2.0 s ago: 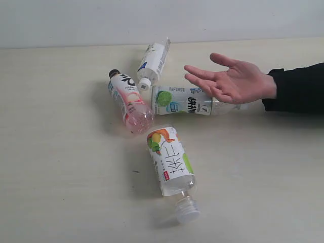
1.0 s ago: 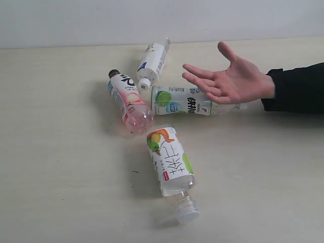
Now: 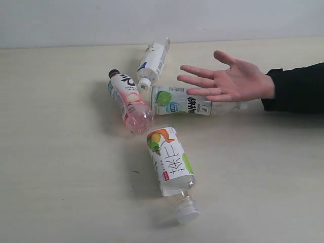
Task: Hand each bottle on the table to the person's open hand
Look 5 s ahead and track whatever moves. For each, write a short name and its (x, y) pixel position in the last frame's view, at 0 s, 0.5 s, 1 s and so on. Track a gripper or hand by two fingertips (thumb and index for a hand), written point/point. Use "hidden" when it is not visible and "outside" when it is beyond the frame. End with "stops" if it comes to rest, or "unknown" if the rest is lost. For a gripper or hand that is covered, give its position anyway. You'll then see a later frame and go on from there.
clear bottle with white and blue label: (154, 63) (154, 63) (154, 63) (154, 63) (154, 63) (154, 63) (154, 63) (154, 63) (156, 60) (159, 46) (149, 10)
left gripper: outside outside (96, 44)/(90, 34) (140, 36)/(123, 30) (157, 49)/(134, 43) (163, 55)/(140, 49) (164, 58)/(142, 52) (163, 67)/(142, 61) (163, 72)/(145, 66) (162, 60)/(146, 52) (161, 12)/(139, 7)
person's hand: (215, 53)/(181, 67) (214, 55)/(181, 66) (213, 56)/(181, 68) (213, 56)/(181, 67) (213, 57)/(181, 68) (212, 58)/(182, 68) (212, 60)/(182, 68) (211, 61)/(182, 68) (211, 60)/(182, 68) (211, 60)/(182, 67) (212, 58)/(182, 67)

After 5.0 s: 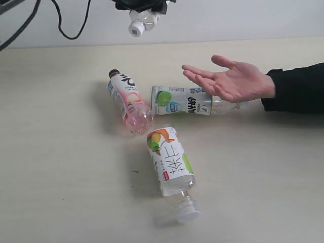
clear bottle with white and blue label: (149, 10) (160, 11) (174, 38) (221, 55) (244, 61) (245, 57) (245, 65) (246, 73) (242, 81) (240, 83) (252, 70)
left gripper: (161, 12)/(139, 7) (176, 11)/(145, 6) (193, 42)/(159, 36) (239, 69)/(210, 60) (261, 73)/(231, 68) (262, 72)/(232, 68) (262, 80)/(232, 77) (262, 88)/(233, 86) (261, 95)/(228, 93) (269, 77)/(218, 77) (273, 53)/(218, 53)
person's hand: (212, 58)/(182, 67) (213, 55)/(183, 66) (214, 54)/(183, 66) (214, 54)/(183, 66) (214, 54)/(183, 66) (214, 54)/(183, 67) (216, 55)/(184, 68) (218, 56)/(185, 69) (223, 58)/(187, 73) (228, 59)/(188, 76) (239, 52)/(198, 70)

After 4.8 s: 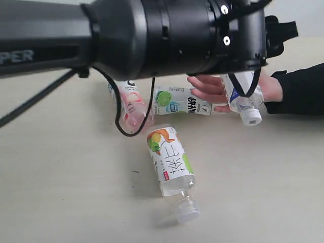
clear bottle with white and blue label: (239, 81) (271, 54) hidden hidden hidden hidden hidden hidden hidden hidden hidden
person's hand: (230, 59)/(188, 77) (253, 43)/(212, 59) outside outside outside outside outside outside outside (224, 22)/(185, 51) (223, 23)/(185, 51)

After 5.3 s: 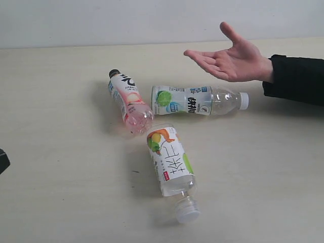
right gripper: outside outside outside outside outside outside outside (207, 136)/(222, 128) (164, 145)/(188, 131) (155, 165)/(191, 145) (154, 172)/(189, 154)
person's hand: (222, 24)/(185, 51) (220, 27)/(187, 44) (219, 29)/(188, 44) (219, 28)/(189, 44) (220, 26)/(190, 43) stops

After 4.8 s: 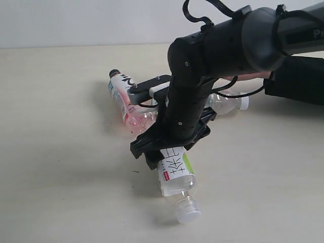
clear tea bottle with fruit label: (173, 169) (176, 170) (189, 162) (224, 99) (246, 50) (235, 58) (236, 59) (233, 57) (228, 57) (223, 57) hidden
right gripper: (152, 169)/(189, 149) (156, 178)/(189, 160) (165, 169)/(195, 150) (200, 102)/(234, 87) (224, 51)/(260, 39) (216, 61)/(249, 50) (215, 64)/(252, 52) outside outside outside outside
person's hand: (219, 29)/(192, 44) (219, 29)/(192, 45) (218, 30)/(192, 45) (217, 33)/(192, 46) (218, 36)/(193, 48) (225, 39)/(197, 50) (229, 38)/(200, 48) (229, 37)/(200, 50) (229, 37)/(198, 56) (228, 37)/(197, 62) outside

